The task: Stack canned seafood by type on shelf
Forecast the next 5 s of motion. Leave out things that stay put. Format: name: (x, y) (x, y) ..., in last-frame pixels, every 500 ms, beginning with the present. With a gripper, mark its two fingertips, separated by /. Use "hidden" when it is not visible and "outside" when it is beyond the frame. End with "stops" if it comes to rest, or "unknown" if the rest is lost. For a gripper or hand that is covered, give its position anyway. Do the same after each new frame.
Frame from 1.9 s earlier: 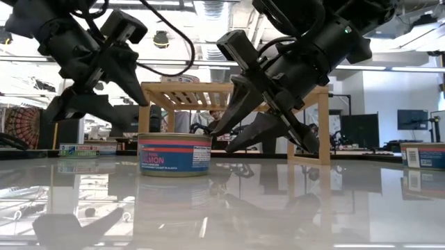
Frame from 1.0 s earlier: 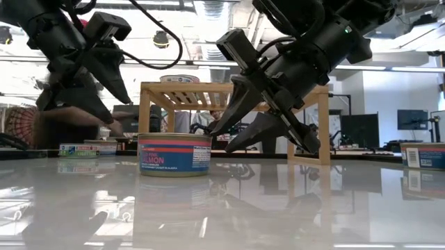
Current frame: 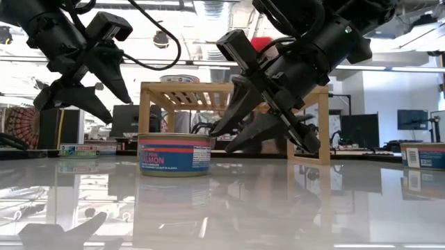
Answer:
blue and red salmon can: (175, 155) (175, 155) (175, 155) (175, 155) (175, 155) (175, 155) (175, 155) (171, 155) (166, 154) (160, 154) (158, 154)
robot's left gripper: (113, 121)/(128, 104) (122, 133)/(139, 115) stops
robot's right gripper: (217, 137)/(229, 150) (219, 138)/(229, 149) (218, 137)/(228, 148) (217, 118)/(226, 130) (212, 121)/(221, 133) (213, 121)/(222, 133) (214, 121)/(223, 132) (216, 124)/(225, 135) (214, 120)/(223, 131) (193, 131)/(203, 142) (190, 126)/(200, 138)

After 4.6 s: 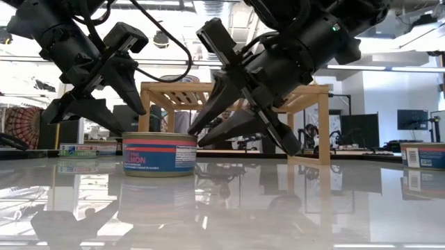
blue and red salmon can: (159, 154) (158, 154) (156, 154) (155, 154) (155, 154) (155, 154) (161, 154) (167, 154) (168, 142) stops
robot's left gripper: (125, 134)/(142, 116) (124, 134)/(141, 116) (120, 135)/(135, 116) (121, 134)/(136, 116) (115, 131)/(134, 111) (119, 157)/(141, 135) (147, 140)/(164, 117) (146, 141)/(164, 118) (134, 129)/(153, 105) (118, 131)/(141, 106) (125, 129)/(146, 104)
robot's right gripper: (193, 130)/(203, 142) (190, 126)/(199, 138) (190, 126)/(199, 138) (191, 127)/(200, 138) (192, 130)/(202, 142) (191, 130)/(200, 141) (194, 135)/(204, 145) (199, 140)/(205, 147) (203, 144)/(205, 146) stops

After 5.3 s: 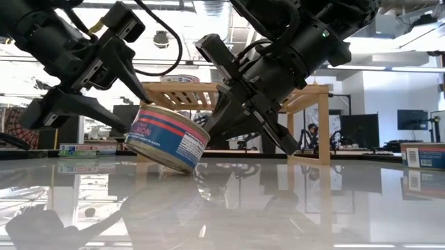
blue and red salmon can: (168, 139) (168, 139) (168, 139) (168, 139) (168, 139) (168, 139) (169, 138) (173, 137) (177, 133) (195, 105) (235, 43)
robot's left gripper: (129, 129)/(149, 105) (129, 130)/(147, 106) (124, 135)/(150, 103) (110, 139)/(148, 95) (115, 135)/(153, 91) (132, 157)/(171, 106) (138, 159)/(175, 111) (143, 153)/(165, 126) (143, 154)/(165, 127) (159, 131)/(178, 101) (234, 39)/(242, 9)
robot's right gripper: (202, 144)/(204, 145) (202, 143)/(203, 145) (202, 143)/(203, 145) (202, 144)/(203, 145) (202, 143)/(203, 145) (201, 143)/(203, 145) (201, 143)/(203, 145) (202, 139)/(204, 141) (225, 116)/(227, 118) (297, 149)/(299, 150) (367, 172)/(369, 172)

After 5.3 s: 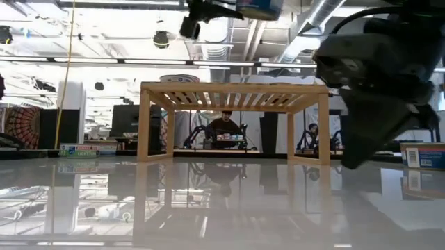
blue and red salmon can: (260, 3) (270, 35) (279, 66) (278, 71) stops
robot's left gripper: (245, 13)/outside (254, 43)/(259, 27) (269, 70)/(275, 57) (268, 76)/(274, 64) (267, 80)/(274, 69) (268, 81)/(276, 67) (269, 78)/(278, 64) (270, 78)/(280, 65) (266, 81)/(275, 66) stops
robot's right gripper: (345, 165)/(346, 166) (326, 162)/(328, 163) (320, 160)/(322, 160) (329, 162)/(331, 162) stops

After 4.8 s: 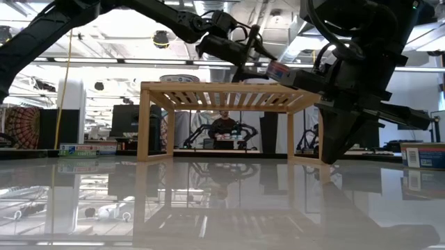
robot's left gripper: (269, 76)/(276, 59) (265, 82)/(273, 66) (268, 77)/(276, 59) (266, 73)/(273, 55) (264, 76)/(271, 57) (249, 61)/(258, 45) (232, 57)/(243, 42) (192, 30)/(200, 9) (157, 17)/outside (133, 36)/(140, 7) (109, 69)/(118, 49)
robot's right gripper: (327, 161)/(329, 162) (327, 162)/(329, 162) (327, 162)/(329, 162) (326, 161)/(328, 162) (320, 158)/(322, 159) (319, 158)/(321, 159) (313, 157)/(315, 157) (312, 156)/(314, 157) (291, 144)/(293, 145) (295, 145)/(297, 147) (289, 145)/(292, 146)

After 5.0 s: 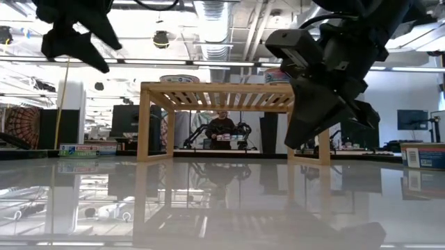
robot's left gripper: (109, 69)/(118, 49) (68, 110)/(72, 99) (78, 104)/(78, 84) (83, 101)/(84, 80) (80, 111)/(83, 92) (91, 104)/(94, 83) (97, 96)/(101, 72) stops
robot's right gripper: (289, 145)/(292, 146) (270, 136)/(271, 137) (330, 110)/(330, 110) (384, 106)/(384, 106) outside outside outside (346, 100)/(348, 102) outside outside outside

